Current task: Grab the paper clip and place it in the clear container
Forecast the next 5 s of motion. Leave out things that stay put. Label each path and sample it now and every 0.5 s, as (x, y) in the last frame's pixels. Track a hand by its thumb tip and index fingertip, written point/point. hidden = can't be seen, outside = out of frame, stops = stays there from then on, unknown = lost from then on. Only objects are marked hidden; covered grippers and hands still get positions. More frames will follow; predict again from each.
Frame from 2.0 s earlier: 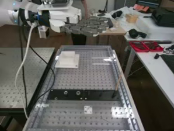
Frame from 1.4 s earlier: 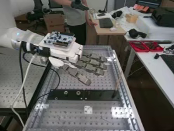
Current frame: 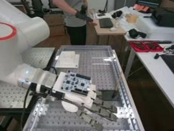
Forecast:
white and grey robot hand: (95, 94)/(100, 96) (95, 96)/(100, 98) (96, 97)/(101, 98) (96, 98)/(101, 99) (96, 98)/(100, 99) (96, 97)/(100, 99) (96, 97)/(100, 99) (96, 98)/(99, 99) (95, 99)/(99, 101) stops
human hand in black glove on the left: (89, 19)/(93, 20) (90, 21)/(93, 23) (90, 22)/(93, 24) (90, 23)/(94, 25) (90, 23)/(93, 25) (90, 23)/(93, 25) (90, 24)/(93, 25) (90, 24)/(93, 26) (90, 24)/(92, 26) (90, 24)/(93, 26) (91, 23)/(94, 25)

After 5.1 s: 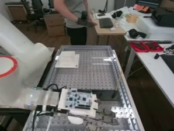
white and grey robot hand: (95, 100)/(99, 102) (98, 86)/(102, 86) (100, 41)/(105, 40) (100, 35)/(105, 34) (103, 37)/(107, 36) (105, 51)/(110, 49) (103, 49)/(110, 48) (100, 44)/(107, 44) (93, 29)/(103, 27) (84, 21)/(96, 21) (83, 18)/(94, 17)
human hand in black glove on the left: (91, 23)/(94, 24) (92, 11)/(95, 11) (91, 3)/(94, 3) (91, 5)/(94, 5) (92, 9)/(95, 10) (92, 13)/(95, 14) (91, 13)/(95, 14) (88, 5)/(92, 6) outside outside outside
bare human hand on the right: (92, 26)/(97, 25) (91, 26)/(97, 25) (91, 26)/(97, 25) (91, 26)/(97, 25) (91, 25)/(97, 24) (89, 23)/(97, 24) (91, 23)/(98, 24) (98, 23)/(103, 23) (100, 23)/(106, 23) (100, 23)/(106, 23) (96, 20)/(102, 20)

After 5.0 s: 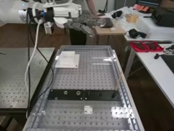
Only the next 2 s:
white and grey robot hand: (83, 18)/(94, 17) (80, 17)/(92, 16) (80, 16)/(93, 14) (79, 15)/(93, 13) (79, 14)/(94, 12)

